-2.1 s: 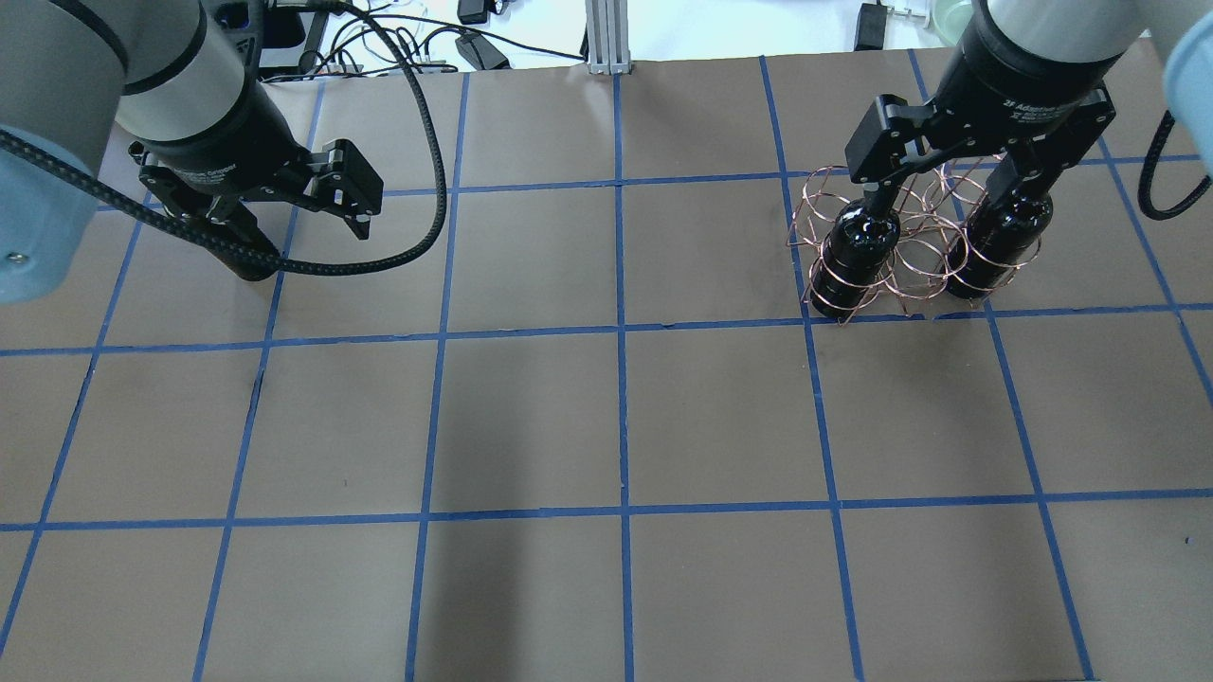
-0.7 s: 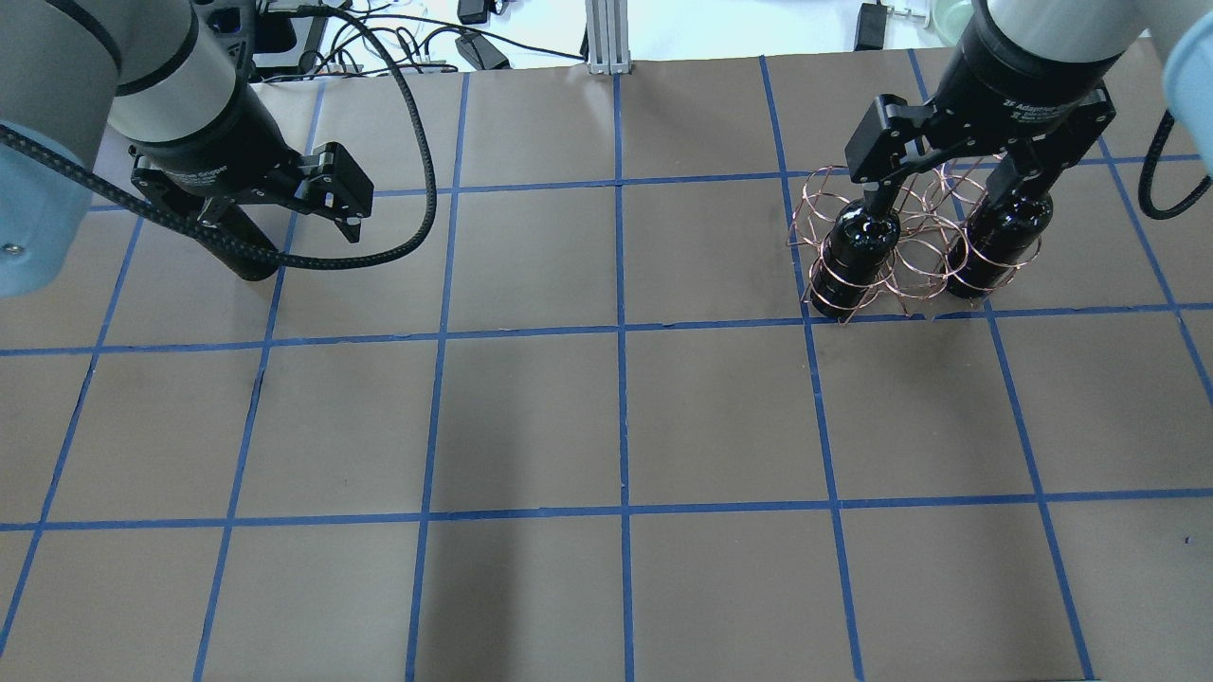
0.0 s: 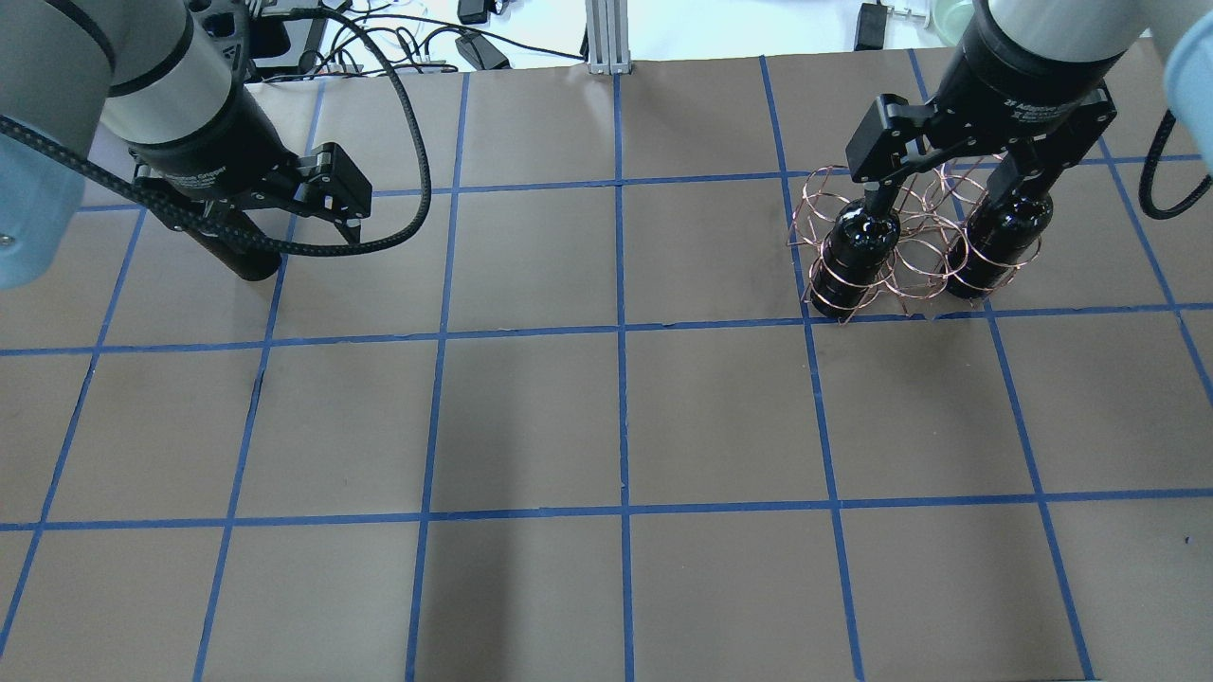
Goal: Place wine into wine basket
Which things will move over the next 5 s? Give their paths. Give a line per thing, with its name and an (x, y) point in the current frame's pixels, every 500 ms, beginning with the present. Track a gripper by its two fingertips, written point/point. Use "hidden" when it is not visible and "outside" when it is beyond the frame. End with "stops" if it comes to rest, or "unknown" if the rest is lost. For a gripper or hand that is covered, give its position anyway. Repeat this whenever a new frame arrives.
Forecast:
dark wine bottle: (216, 220) (216, 220) (216, 220) (216, 220) (216, 220) (216, 220) (216, 220) (218, 219) (233, 213) (289, 196) (397, 227)
robot's left gripper: (237, 238)/(338, 228) (111, 196)/(208, 188) (48, 139)/(136, 135) (85, 146)/(162, 142) (115, 155)/(186, 149) (133, 162)/(192, 157) (136, 166)/(191, 161) (161, 178)/(185, 175) (163, 171)/(188, 169) (232, 149)/(258, 146) (355, 181)/(382, 176)

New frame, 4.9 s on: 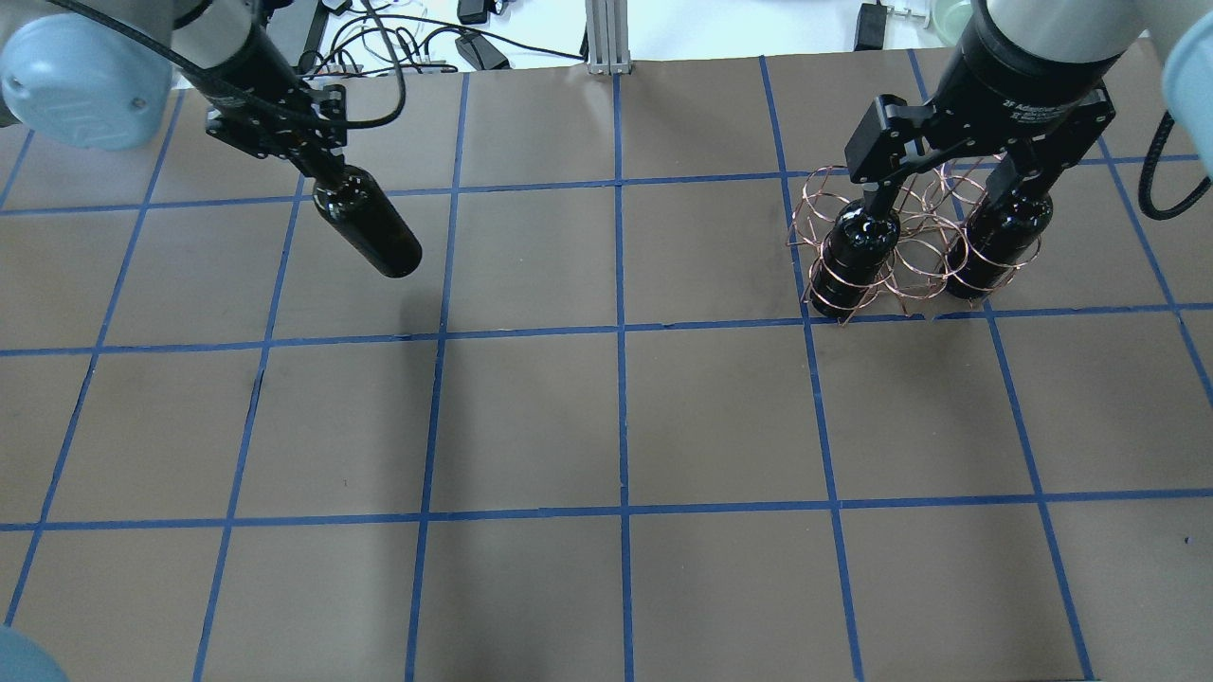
dark wine bottle: (362, 214) (482, 260) (547, 309) (577, 341) (578, 357) (580, 366) stops
robot's left gripper: (313, 170)/(340, 165) (446, 219)/(474, 212) (534, 279)/(563, 273) (549, 314)/(579, 309) (552, 325)/(581, 321) (553, 332)/(583, 328) (552, 337)/(583, 334) (502, 299)/(589, 286) (359, 200)/(453, 177) (213, 196)/(313, 174) (136, 215)/(242, 193)
robot's right gripper: (874, 201)/(989, 194) (874, 201)/(989, 194) (875, 200)/(990, 194) (875, 200)/(990, 194) (875, 200)/(989, 194) (875, 200)/(990, 194) (875, 200)/(990, 194) (875, 200)/(991, 194) (855, 198)/(973, 192) (638, 245)/(745, 239) (515, 310)/(610, 309)

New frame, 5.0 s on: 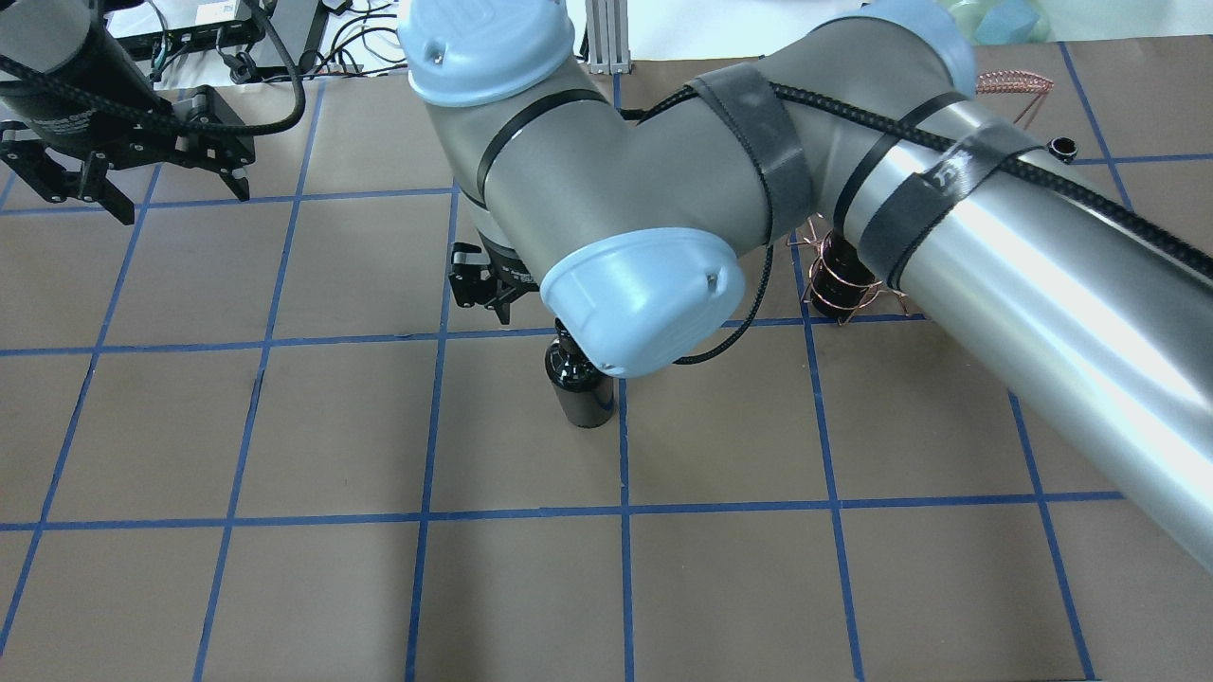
dark wine bottle: (580, 373) (580, 373) (580, 373) (580, 373) (580, 373) (586, 369) (608, 353) (630, 337) (743, 299) (928, 243) (1004, 213)
robot's left gripper: (136, 215)/(242, 193) (127, 227)/(235, 205) (124, 235)/(233, 212) (122, 236)/(231, 214) (115, 236)/(224, 214) (106, 237)/(216, 215) (106, 239)/(215, 217) (105, 239)/(215, 217) (106, 241)/(216, 219) stops
robot's right gripper: (515, 309)/(610, 308) (527, 343)/(608, 338) (548, 331)/(623, 324) (553, 327)/(621, 321) (555, 331)/(621, 325) (558, 334)/(609, 330) (568, 334)/(597, 331) (577, 316)/(606, 315) (733, 232)/(767, 229) (940, 183)/(980, 179) (1050, 136)/(1091, 133)

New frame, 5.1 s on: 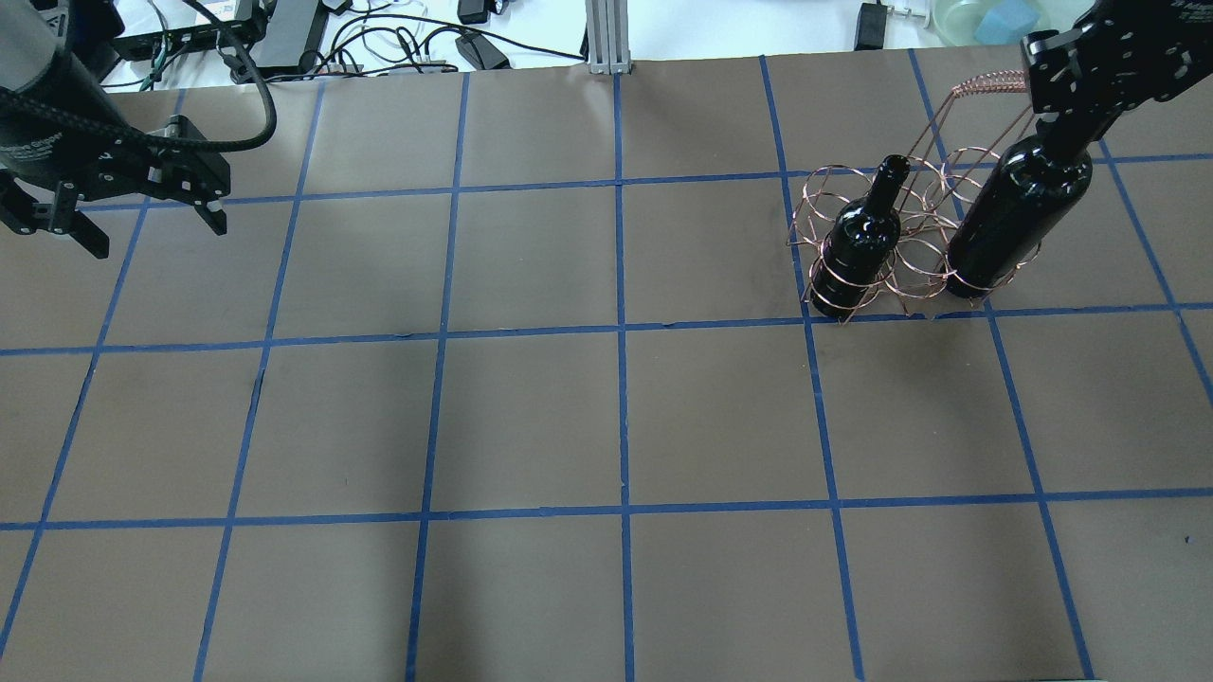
dark wine bottle: (1024, 205) (995, 181) (974, 176) (970, 182) (962, 193) (954, 205) (947, 218) (940, 229) stops
robot's left gripper: (110, 251)/(219, 229) (108, 253)/(217, 231) (107, 253)/(217, 231) (112, 253)/(221, 230) (141, 249)/(247, 224) (190, 246)/(296, 226) (219, 254)/(325, 234) (223, 262)/(329, 243) stops
robot's right gripper: (1050, 127)/(1090, 124) (1024, 111)/(1061, 109) (1005, 111)/(1039, 110) (997, 123)/(1031, 122) (988, 128)/(1020, 127) (976, 141)/(1007, 140) (967, 155)/(998, 155) (960, 167)/(990, 166) (954, 174)/(983, 173) (945, 169)/(990, 169) (938, 120)/(1033, 115)

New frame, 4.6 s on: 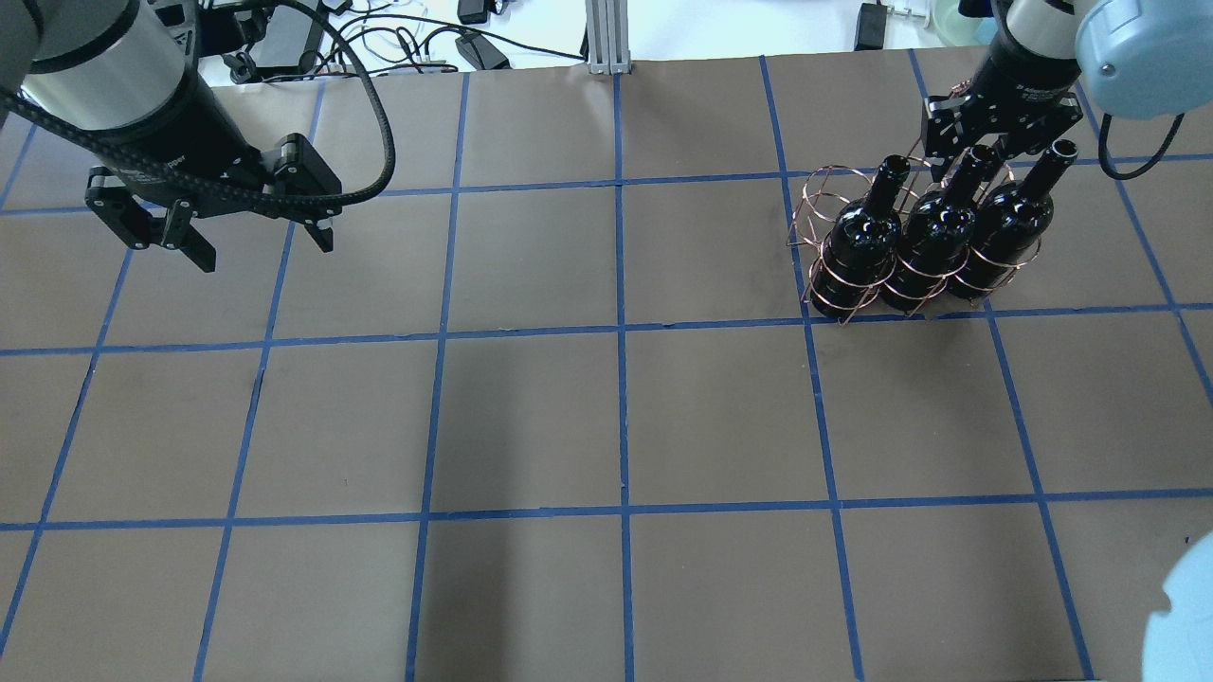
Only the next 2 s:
robot's right gripper: (942, 165)/(998, 164) (931, 115)/(1028, 108) (823, 147)/(928, 135) (810, 171)/(915, 163) (834, 170)/(941, 164)

